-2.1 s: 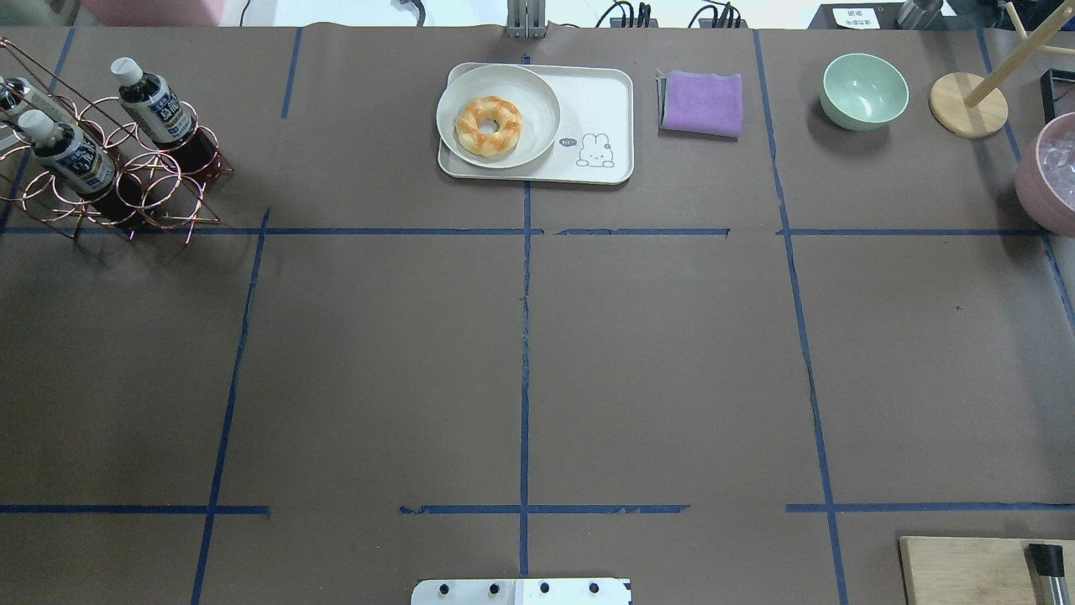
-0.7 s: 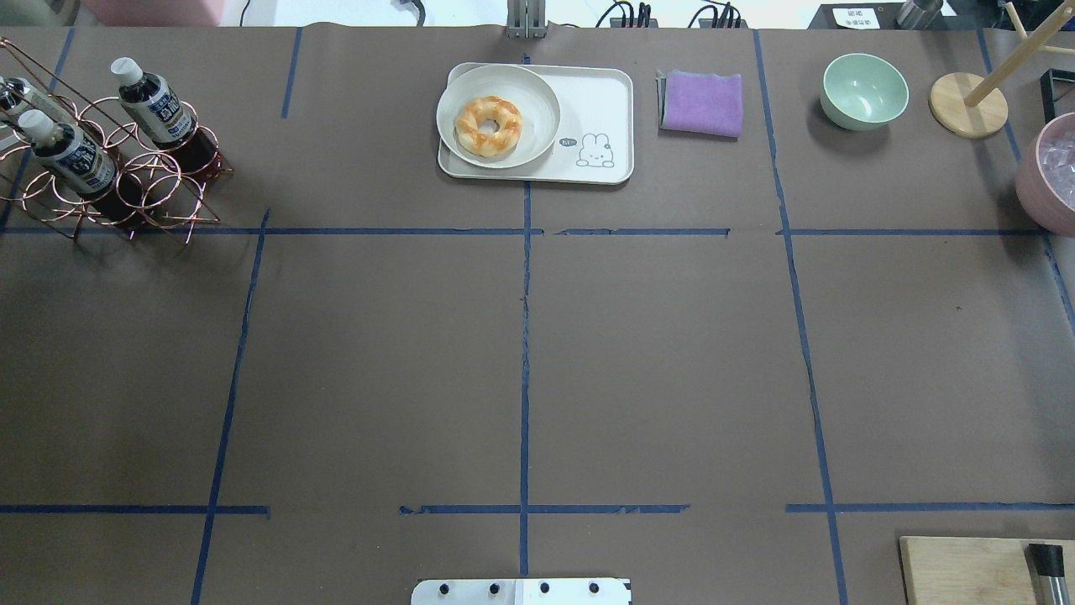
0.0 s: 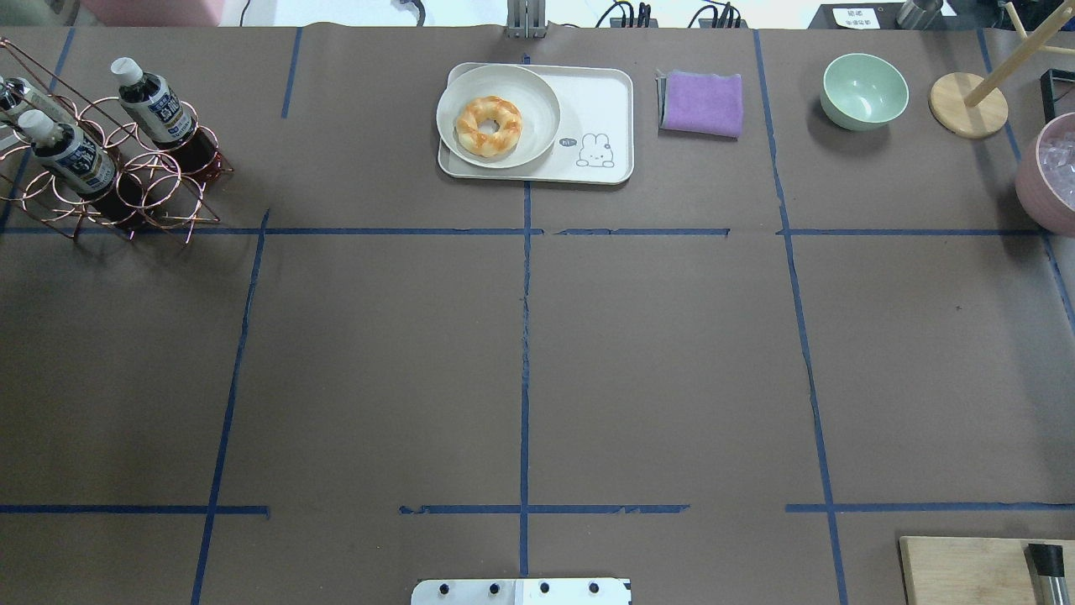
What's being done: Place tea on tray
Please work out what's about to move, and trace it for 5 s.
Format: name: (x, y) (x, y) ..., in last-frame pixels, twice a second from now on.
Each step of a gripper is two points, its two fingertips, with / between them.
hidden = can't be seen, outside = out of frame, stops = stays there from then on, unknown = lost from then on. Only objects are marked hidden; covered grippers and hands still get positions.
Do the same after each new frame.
robot's left gripper: outside outside outside outside outside/(13, 125) outside/(42, 127) outside/(64, 126) (23, 131)/(81, 134) stops

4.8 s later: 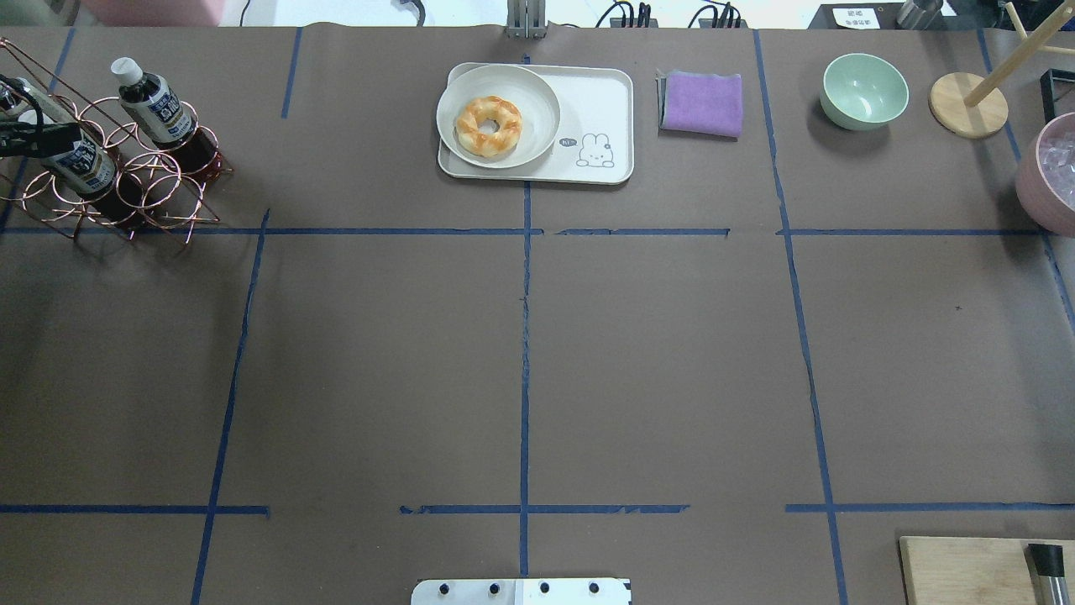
dark tea bottle with white cap: (87, 171) (87, 171) (87, 171) (84, 168) (80, 163) (70, 153) (56, 141) (31, 131) (10, 144) (81, 174) (249, 233)
robot's left gripper: (30, 129)/(81, 134) (26, 125)/(76, 129) (26, 121)/(73, 125) (29, 122)/(71, 125) (27, 113)/(55, 115) (12, 95)/(37, 96) outside/(11, 78) outside outside (1, 80)/(34, 82) (223, 160)/(255, 163)

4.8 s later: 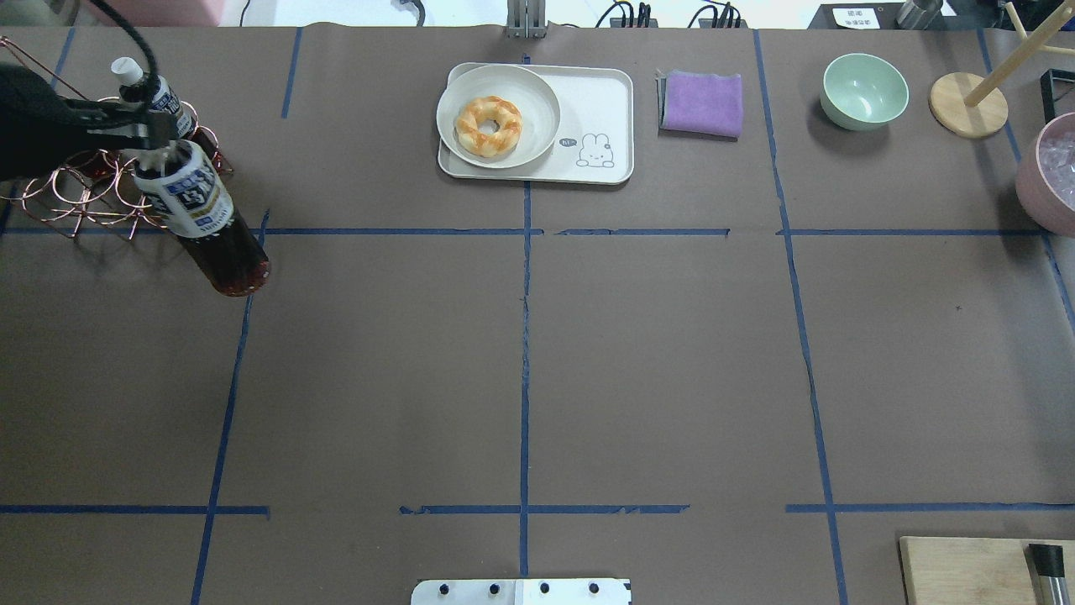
dark tea bottle with white cap: (202, 215) (346, 268) (422, 281) (486, 288) (537, 291) (543, 288) (524, 281) stops
robot's left gripper: (155, 132)/(188, 136) (325, 192)/(355, 195) (424, 194)/(452, 195) (478, 220)/(505, 221) (510, 240)/(536, 242) (516, 238)/(542, 240) (498, 234)/(524, 238) (494, 233)/(520, 236) (475, 230)/(543, 239) (469, 221)/(548, 230) (373, 213)/(454, 227)

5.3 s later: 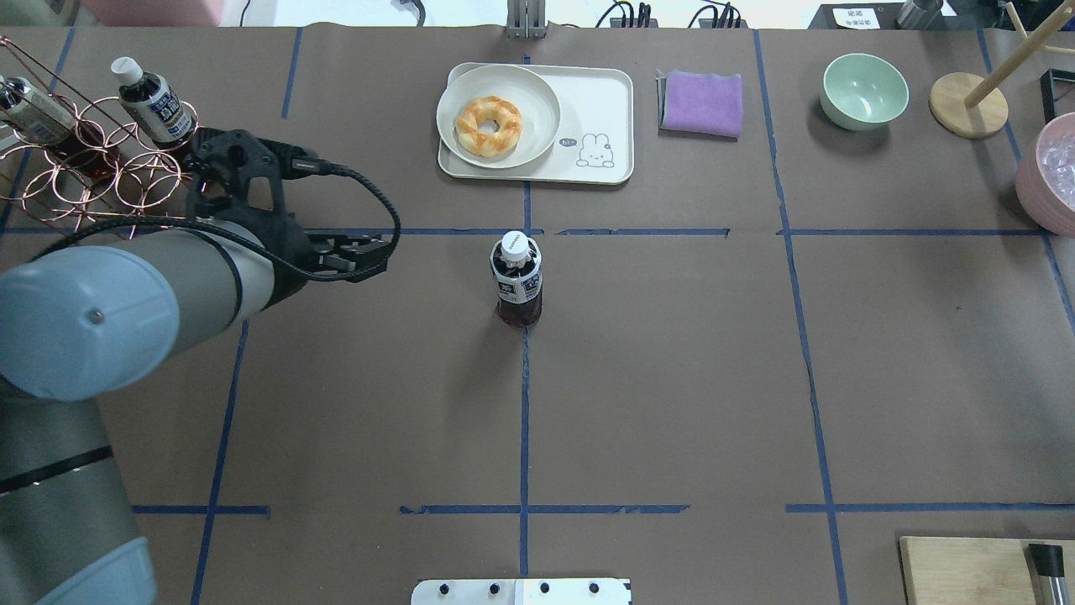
dark tea bottle with white cap: (517, 281) (517, 281) (517, 281) (517, 281) (517, 281) (517, 281) (517, 281) (517, 281) (517, 281) (521, 268) (529, 242)
robot's left gripper: (297, 224)/(375, 242) (148, 228)/(225, 252) outside/(72, 265) outside outside outside stops
robot's right gripper: outside (996, 82)/(1063, 92) (818, 85)/(891, 101) (636, 143)/(717, 158) (522, 213)/(606, 220) (476, 228)/(556, 231) (485, 235)/(562, 236) (485, 240)/(554, 240) (487, 246)/(546, 246) (494, 247)/(538, 246) (502, 243)/(528, 242)

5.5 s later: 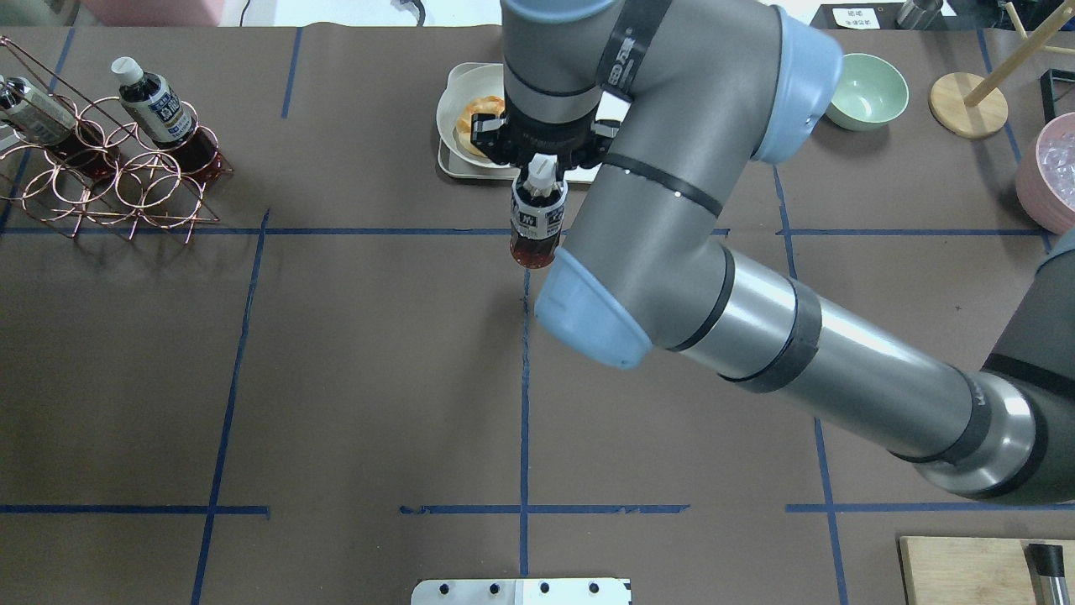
dark tea bottle with white cap: (537, 213) (595, 120) (605, 96) (608, 83) (608, 76) (602, 82) stops
robot's right gripper: (526, 176)/(555, 177) (595, 70)/(623, 70) (613, 31)/(638, 30) (609, 27)/(633, 27) (605, 31)/(628, 30) (599, 39)/(622, 39) (597, 40)/(627, 40) (577, 31)/(643, 29) (603, 33)/(674, 34) (742, 89)/(820, 81) (964, 116)/(1037, 98)

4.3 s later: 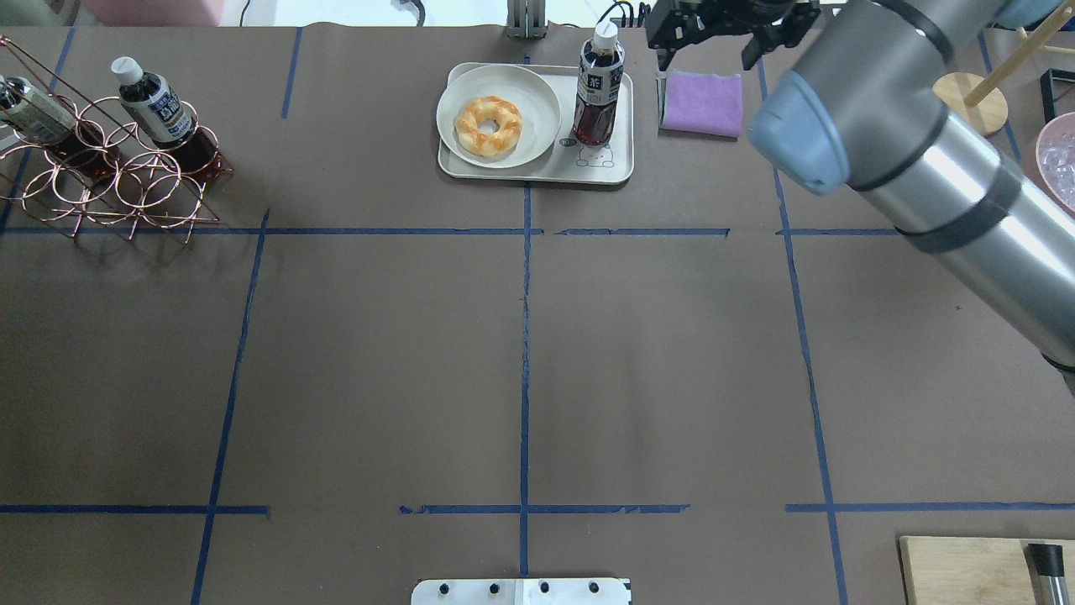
robot's right gripper: (663, 64)/(739, 63) (853, 104)/(929, 90) (1070, 140)/outside outside outside outside outside outside outside stops

